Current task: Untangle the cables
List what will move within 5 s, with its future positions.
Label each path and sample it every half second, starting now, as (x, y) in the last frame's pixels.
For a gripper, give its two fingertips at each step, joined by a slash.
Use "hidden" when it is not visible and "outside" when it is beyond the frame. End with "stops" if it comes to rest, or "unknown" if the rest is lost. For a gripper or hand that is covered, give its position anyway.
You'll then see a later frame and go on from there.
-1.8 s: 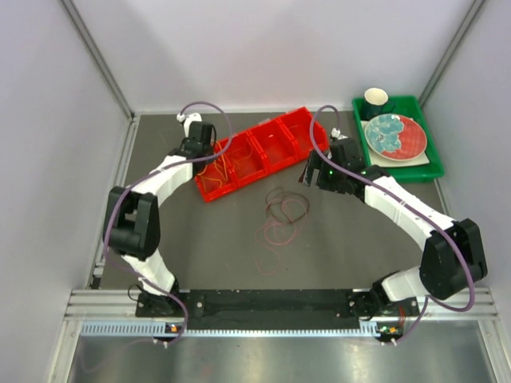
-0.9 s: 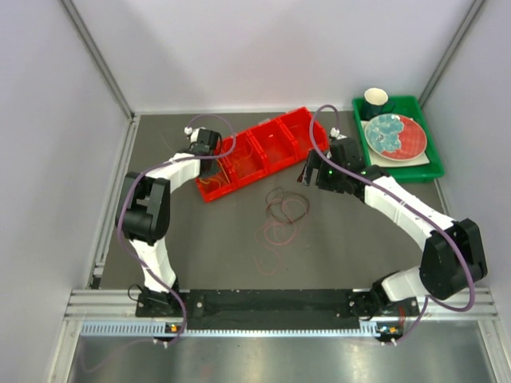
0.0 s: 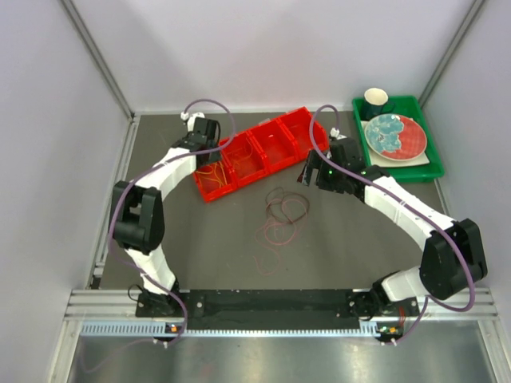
dark brown cable: (287, 206) (287, 206) (287, 206) (287, 206) (287, 206) (287, 206) (289, 207) (294, 203) (293, 180) (309, 134) (322, 139)
robot's left gripper: (199, 161)/(213, 157) (211, 146)/(230, 141) (233, 202)/(249, 198) (231, 211)/(246, 206) (232, 211)/(246, 206) (232, 211)/(247, 206) (233, 211)/(247, 207) (233, 211)/(248, 206) (238, 209)/(252, 205) (244, 211)/(258, 208) (257, 213)/(276, 212)
robot's right gripper: (299, 180)/(322, 185) (298, 193)/(321, 197) (284, 213)/(303, 213) (279, 213)/(291, 212) (283, 214)/(283, 214) (279, 209)/(290, 207) (282, 218)/(284, 218) (285, 191)/(285, 191) (293, 124)/(293, 124) (317, 58)/(317, 58) (318, 105)/(318, 105)

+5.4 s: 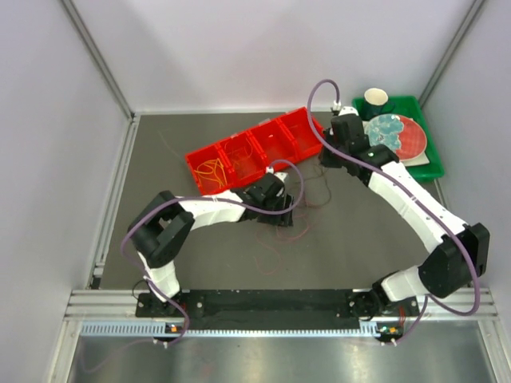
dark brown cable: (317, 182) (322, 187) (314, 192) (306, 196) (299, 194) (298, 194) (303, 192) (316, 189) (326, 190) (325, 197) (322, 198)
pink cable: (283, 230) (281, 228) (256, 203) (249, 199) (247, 204) (246, 206) (243, 205) (239, 206) (243, 209) (257, 216) (258, 216)
robot's left gripper: (276, 222)/(291, 224) (270, 217)/(270, 217) (217, 167)/(217, 167) (214, 169)/(214, 169) (221, 172)/(221, 172) (225, 174)/(225, 174) (228, 176)/(228, 176) (211, 172)/(211, 172) (207, 179)/(207, 179) (261, 209)/(280, 210) (278, 197)/(294, 198)
robot's right gripper: (321, 156)/(321, 156) (322, 151)/(322, 151) (324, 162)/(324, 162) (308, 181)/(320, 182) (294, 207)/(307, 203) (298, 211)/(309, 206) (302, 207)/(303, 207) (312, 190)/(312, 190) (330, 186)/(330, 185) (321, 195)/(321, 195) (320, 192)/(320, 192)

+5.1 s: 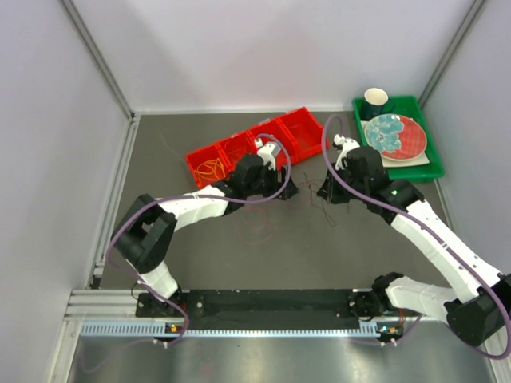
robot's left gripper: (283, 187)/(298, 190) (289, 176)/(300, 182) (292, 180)/(300, 187) (296, 178)/(301, 182) (299, 177)/(299, 177) (286, 180)/(287, 181) (290, 175)/(294, 180) (295, 175)/(298, 182) (298, 182)/(300, 186) (301, 182)/(302, 187) (301, 179)/(303, 183)

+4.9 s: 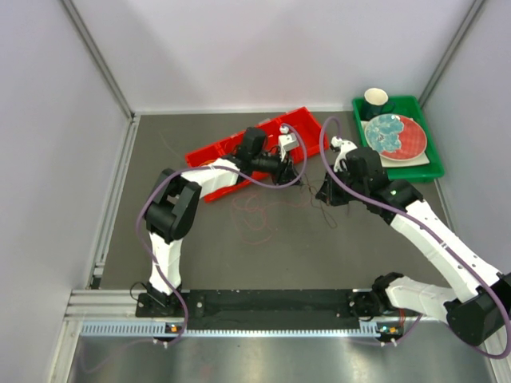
robot's left gripper: (301, 179)/(303, 183) (304, 180)/(304, 181) (304, 183)/(304, 186) (301, 183)/(301, 186) (300, 185)/(300, 188) (300, 187)/(300, 190) (301, 189)/(301, 189) (284, 189)/(284, 189) (256, 174)/(256, 174) (285, 177)/(296, 190) (301, 164)/(309, 177)
robot's right gripper: (317, 195)/(318, 195) (317, 195)/(318, 195) (317, 196)/(317, 196) (315, 197)/(315, 197) (312, 199)/(312, 199) (312, 197)/(312, 197) (312, 197)/(312, 197) (321, 193)/(322, 193) (331, 187)/(331, 187) stops

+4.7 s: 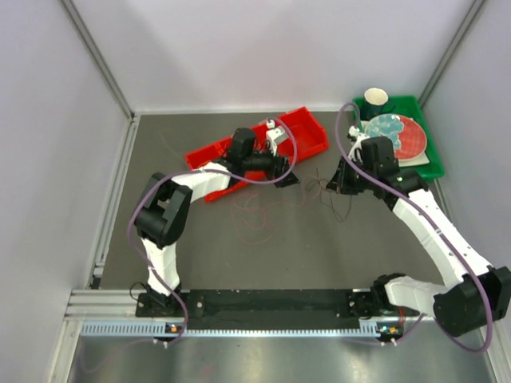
dark brown cable: (331, 195) (331, 195) (331, 195) (331, 195) (333, 195) (322, 206) (319, 209) (319, 210) (319, 210) (319, 204) (316, 189)
robot's left gripper: (291, 168)/(301, 181) (302, 171)/(309, 184) (309, 178)/(309, 179) (289, 181)/(289, 181) (256, 175)/(256, 175) (257, 203)/(257, 203) (245, 196)/(262, 203) (232, 177)/(252, 183) (232, 178)/(252, 184) (231, 177)/(251, 183) (227, 176)/(248, 181)
robot's right gripper: (328, 186)/(328, 186) (328, 187)/(328, 187) (327, 187)/(328, 187) (330, 187)/(331, 187) (328, 186)/(328, 186) (316, 192)/(337, 194) (302, 199)/(323, 196) (292, 209)/(310, 203) (295, 203)/(305, 200) (297, 202)/(298, 202) (299, 172)/(299, 172)

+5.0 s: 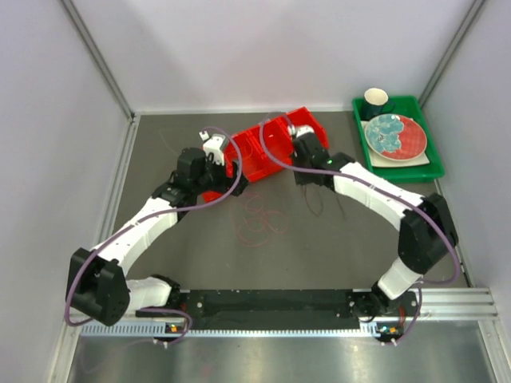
dark brown cable: (317, 191) (306, 141) (305, 131) (303, 128) (305, 132) (305, 136) (305, 138) (303, 140) stops
robot's right gripper: (300, 177)/(300, 177) (299, 110)/(299, 110) (297, 105)/(297, 105) (292, 98)/(292, 97) (295, 108)/(295, 108) (296, 120)/(296, 120) (294, 129)/(295, 129) (296, 145)/(296, 145) (293, 135)/(303, 135) (294, 129)/(307, 129) (297, 135)/(311, 134)

